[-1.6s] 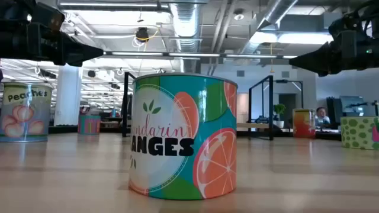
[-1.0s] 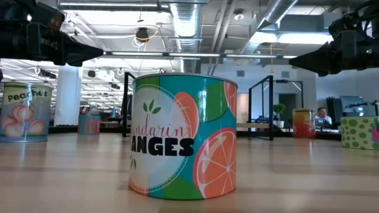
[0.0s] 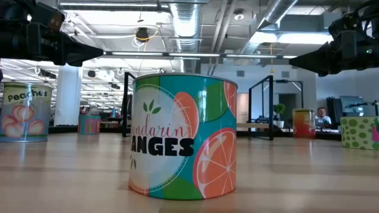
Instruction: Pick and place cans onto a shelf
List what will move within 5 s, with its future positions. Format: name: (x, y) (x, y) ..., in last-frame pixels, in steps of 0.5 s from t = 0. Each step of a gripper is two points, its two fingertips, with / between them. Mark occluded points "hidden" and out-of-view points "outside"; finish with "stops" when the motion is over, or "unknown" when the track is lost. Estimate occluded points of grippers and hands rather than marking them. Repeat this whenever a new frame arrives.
peaches can: (25, 112) (25, 112) (25, 112) (25, 112) (25, 112) (30, 112) (38, 113) (46, 113) (52, 113) (59, 113) (63, 114)
robot's left gripper: (103, 54)/(103, 54) (104, 55)/(104, 55) (95, 33)/(95, 33) (95, 37)/(95, 37) (54, 62)/(53, 61) (44, 83)/(40, 82) (43, 92)/(41, 92) (113, 41)/(113, 41) (104, 37)/(104, 37) (57, 75)/(55, 74) (57, 93)/(53, 94)

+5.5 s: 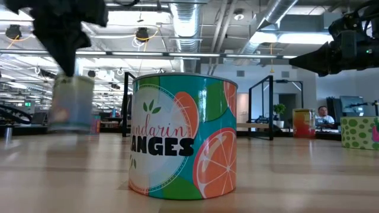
robot's left gripper: (75, 75)/(75, 75) (156, 54)/(156, 54) (164, 79)/(164, 79) (162, 86)/(162, 86) (167, 87)/(167, 87) (167, 94)/(167, 94) (170, 93)/(170, 93) (168, 92)/(170, 93) (188, 62)/(188, 62) (182, 34)/(182, 34) (138, 39)/(138, 39)
robot's right gripper: (289, 64)/(289, 64) (289, 64)/(289, 64) (289, 64)/(289, 64) (289, 64)/(289, 64) (289, 64)/(289, 64) (289, 64)/(289, 64) (289, 64)/(289, 64) (289, 64)/(289, 64) (289, 64)/(289, 64) (289, 64)/(289, 64) (289, 56)/(289, 57)

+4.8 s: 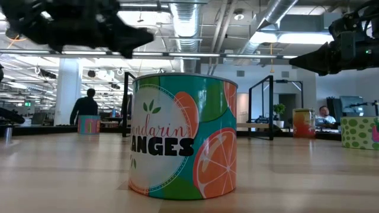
robot's left gripper: (153, 37)/(153, 37) (129, 38)/(129, 38) (131, 43)/(131, 43) (130, 43)/(130, 42) (130, 44)/(130, 44) (131, 51)/(131, 51) stops
robot's right gripper: (289, 62)/(288, 63) (291, 39)/(291, 40) (287, 64)/(287, 64) (251, 62)/(251, 62) (209, 64)/(209, 66) (208, 95)/(201, 93) (195, 94)/(194, 94) (183, 61)/(183, 61) (187, 85)/(187, 85) stops

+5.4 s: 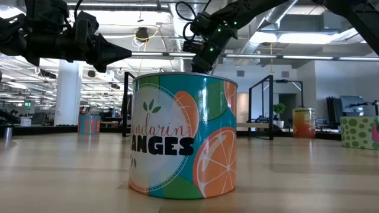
robot's right gripper: (188, 83)/(188, 83) (187, 91)/(187, 91) (186, 92)/(186, 91) (182, 77)/(184, 76) (181, 44)/(181, 44) (186, 36)/(186, 36) (260, 68)/(261, 69) (345, 107)/(355, 104) (347, 126)/(352, 123) (274, 96)/(274, 97) (204, 65)/(204, 65)

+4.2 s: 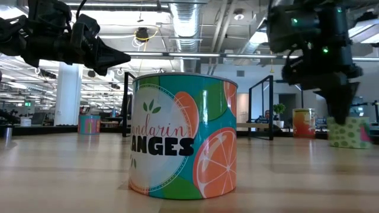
robot's left gripper: (131, 58)/(131, 58) (131, 58)/(131, 58) (131, 61)/(131, 61) (131, 61)/(131, 61) (131, 61)/(131, 61) (132, 61)/(131, 61) (131, 61)/(131, 61) (131, 63)/(131, 63) (128, 57)/(128, 57) (108, 54)/(108, 54) (52, 42)/(52, 41)
robot's right gripper: (334, 125)/(335, 124) (224, 61)/(224, 62) (205, 78)/(205, 78) (214, 99)/(214, 99) (211, 104)/(211, 104) (207, 104)/(208, 103) (207, 85)/(209, 85) (190, 73)/(190, 73) (197, 60)/(197, 60) (239, 58)/(239, 58) (248, 55)/(248, 55)

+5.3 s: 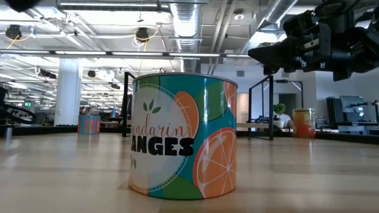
robot's left gripper: outside outside outside (71, 85)/(71, 85) (181, 84)/(181, 84) (194, 81)/(194, 81) (208, 104)/(208, 104) (205, 116)/(205, 116) (202, 94)/(203, 93) (190, 57)/(190, 57) (142, 36)/(142, 36)
robot's right gripper: (249, 53)/(249, 53) (249, 48)/(249, 48) (250, 45)/(250, 45) (250, 47)/(249, 47) (249, 48)/(249, 48) (248, 49)/(248, 49) (248, 51)/(248, 51) (248, 54)/(247, 54) (248, 57)/(247, 57) (247, 67)/(247, 67) (226, 66)/(225, 67)

